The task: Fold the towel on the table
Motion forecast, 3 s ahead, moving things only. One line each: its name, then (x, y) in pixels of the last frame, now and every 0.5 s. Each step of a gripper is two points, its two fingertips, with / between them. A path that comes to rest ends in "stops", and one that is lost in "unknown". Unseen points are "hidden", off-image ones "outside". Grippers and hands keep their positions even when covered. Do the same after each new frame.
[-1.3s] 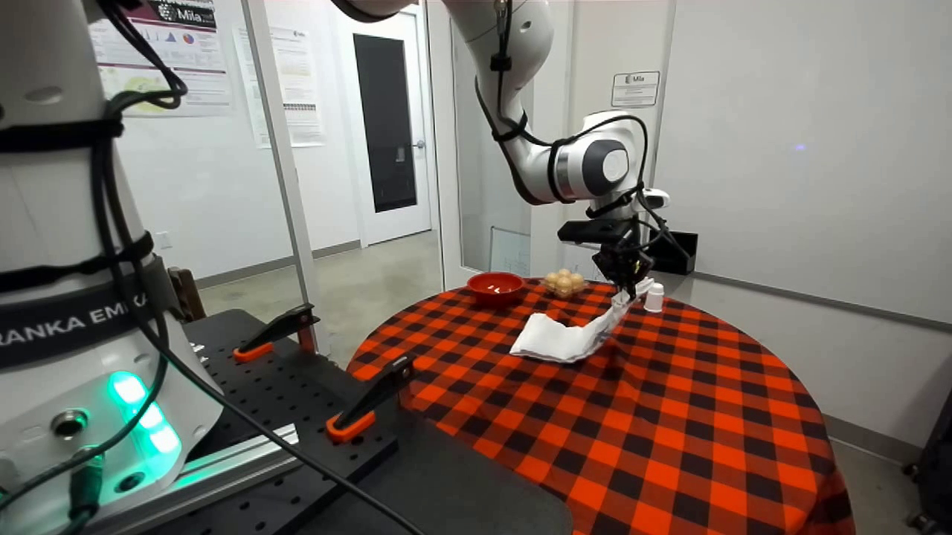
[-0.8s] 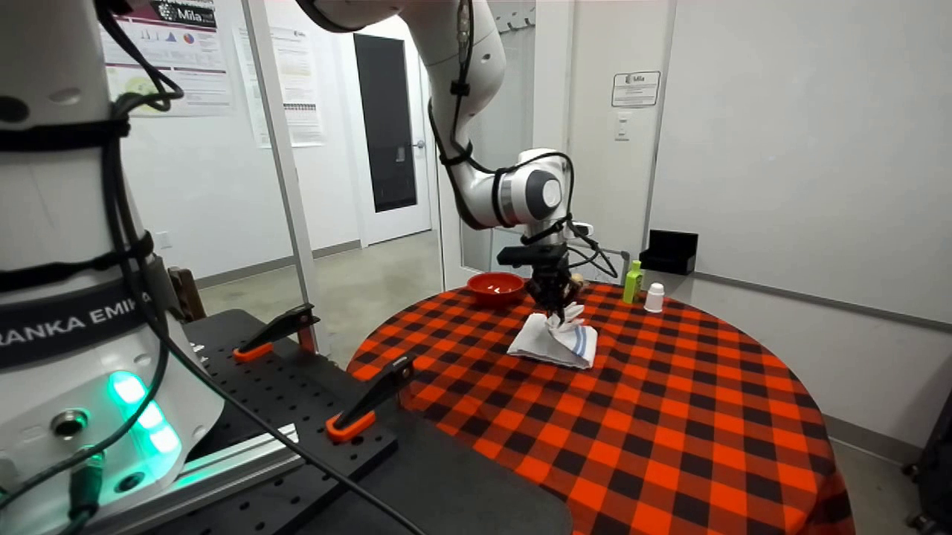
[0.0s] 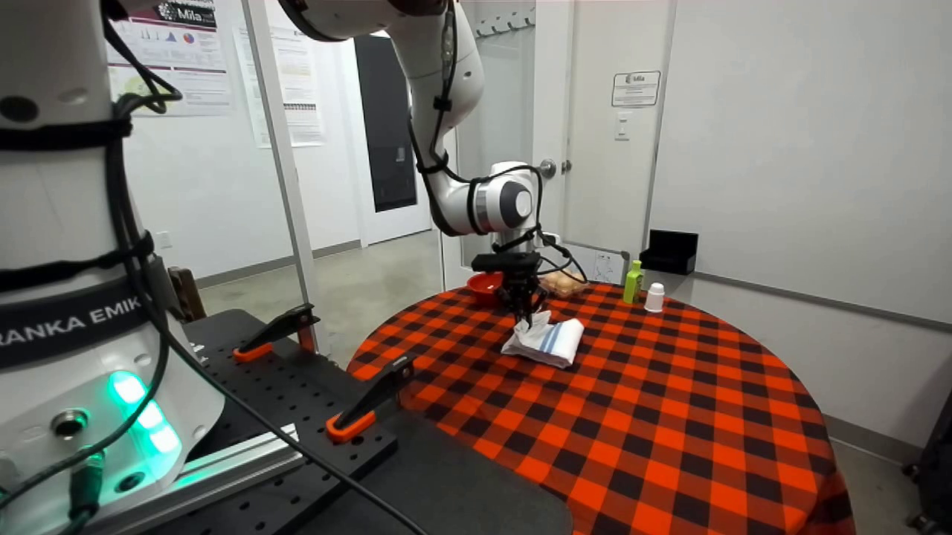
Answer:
gripper: (527, 330)/(523, 330) (521, 327)/(517, 327) (515, 330)/(501, 328) (517, 304)/(489, 294) (514, 321)/(477, 309) (493, 309)/(453, 297) (476, 288)/(433, 276)

